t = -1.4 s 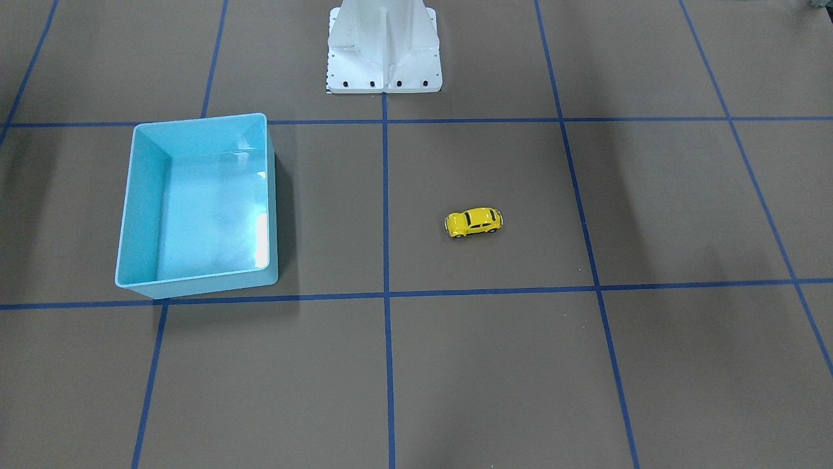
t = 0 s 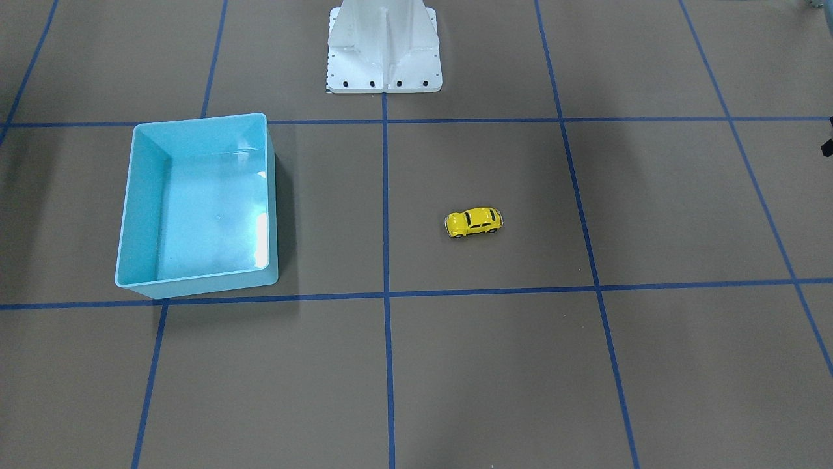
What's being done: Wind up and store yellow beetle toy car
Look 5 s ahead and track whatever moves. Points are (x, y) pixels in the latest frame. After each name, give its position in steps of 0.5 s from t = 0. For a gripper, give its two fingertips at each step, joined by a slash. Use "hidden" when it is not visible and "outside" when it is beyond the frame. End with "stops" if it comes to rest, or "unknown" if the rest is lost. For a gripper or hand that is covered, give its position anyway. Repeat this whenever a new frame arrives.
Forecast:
robot's left gripper: outside/(817, 156) (734, 213)/(684, 183) (568, 205)/(537, 166) (509, 190)/(486, 153) (488, 188)/(477, 150) (467, 204)/(462, 164) (466, 228)/(456, 190) (468, 247)/(456, 209) stops

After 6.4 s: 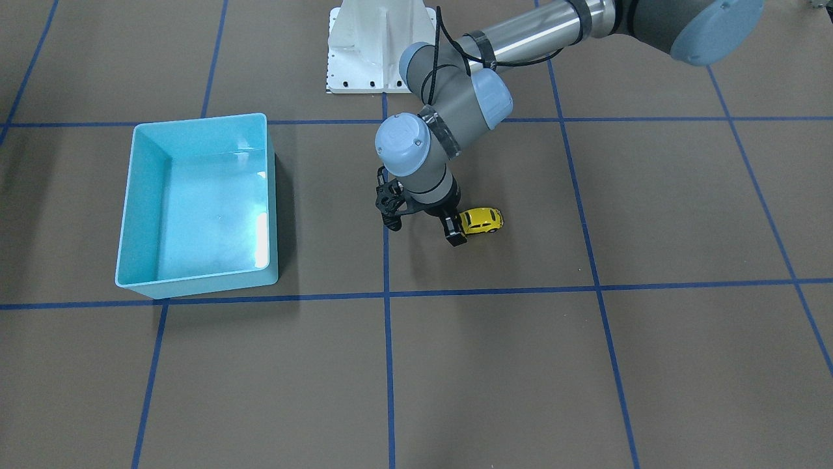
yellow beetle toy car: (474, 221) (494, 220) (515, 219) (535, 217) (546, 214) (559, 219) (573, 224) stops
robot's left gripper: (460, 240)/(450, 208) (459, 234)/(452, 213) (489, 233)/(484, 211) (521, 227)/(518, 204) (534, 225)/(531, 202) (558, 231)/(554, 209) (566, 235)/(562, 214) stops

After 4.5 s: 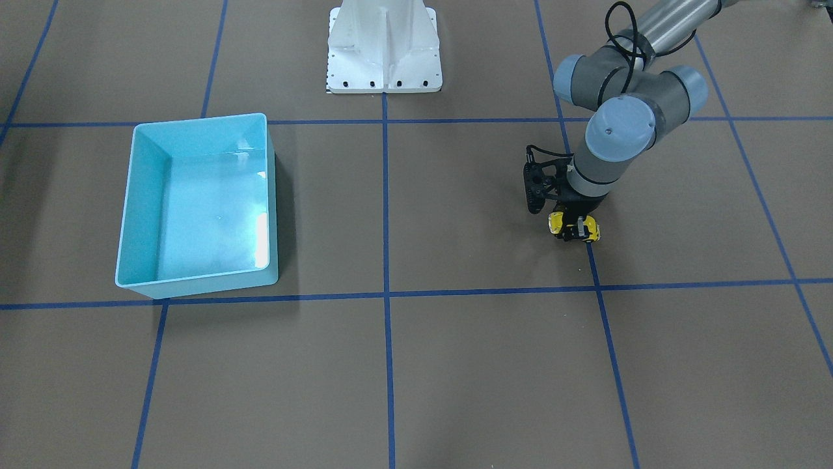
yellow beetle toy car: (574, 227) (577, 228) (582, 229) (598, 227) (610, 225) (617, 222) (623, 218) (628, 217) (631, 216) (637, 215) (644, 214)
robot's left gripper: (560, 238)/(557, 216) (563, 239)/(559, 217) (568, 241)/(564, 219) (582, 241)/(578, 220) (595, 237)/(590, 217) (600, 233)/(596, 213) (607, 229)/(603, 209) (612, 227)/(607, 208) (616, 227)/(612, 207) (623, 226)/(618, 207) (630, 225)/(625, 206)

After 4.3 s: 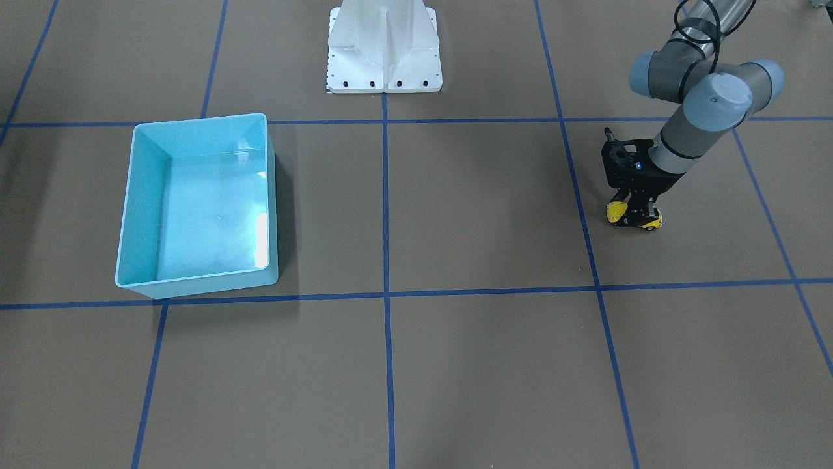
yellow beetle toy car: (634, 215) (642, 214) (649, 213) (656, 213) (661, 214) (599, 207) (534, 200) (467, 192) (394, 184) (322, 176) (308, 175)
robot's left gripper: (621, 226)/(616, 207) (627, 225)/(622, 206) (634, 225)/(628, 206) (641, 223)/(635, 205) (644, 224)/(638, 206) (646, 226)/(639, 204) (649, 230)/(640, 196) (650, 230)/(641, 196) (650, 230)/(641, 196) (673, 234)/(659, 198) (746, 245)/(711, 209)

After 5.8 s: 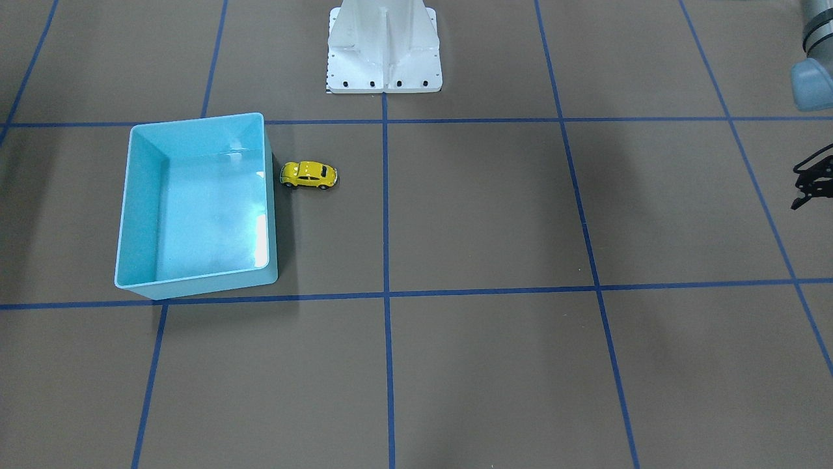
robot's left gripper: outside/(822, 201) outside outside outside stops
robot's right gripper: outside outside outside (33, 209)/outside (146, 174)/(82, 199) (266, 124)/(226, 164) (320, 113)/(304, 152) (320, 122)/(314, 156) (313, 144)/(308, 178) (308, 155)/(304, 188) (311, 151)/(307, 184)

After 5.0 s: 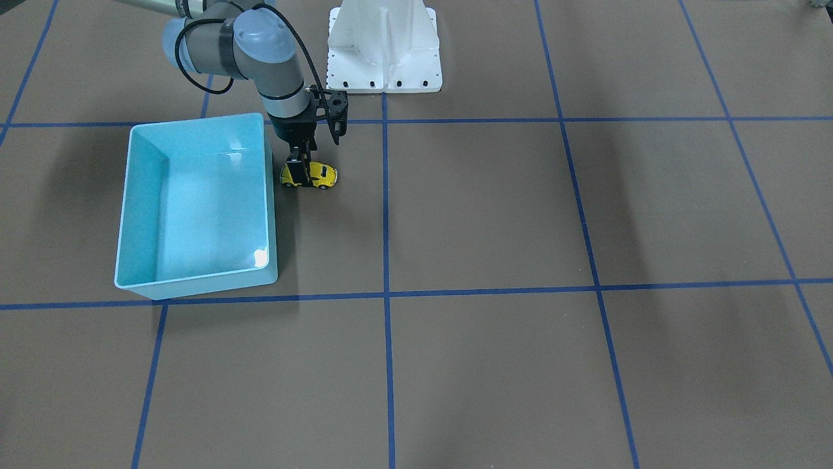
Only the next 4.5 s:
yellow beetle toy car: (308, 175) (320, 170) (328, 166) (307, 171) (282, 180) (255, 190) (228, 200) stops
robot's right gripper: (311, 151)/(307, 184) (312, 153)/(309, 182) (336, 156)/(335, 172) (329, 160)/(326, 179) (237, 153)/(234, 173) (220, 174)/(220, 193) (221, 183)/(221, 202) (211, 171)/(206, 211) (163, 163)/(118, 207) outside

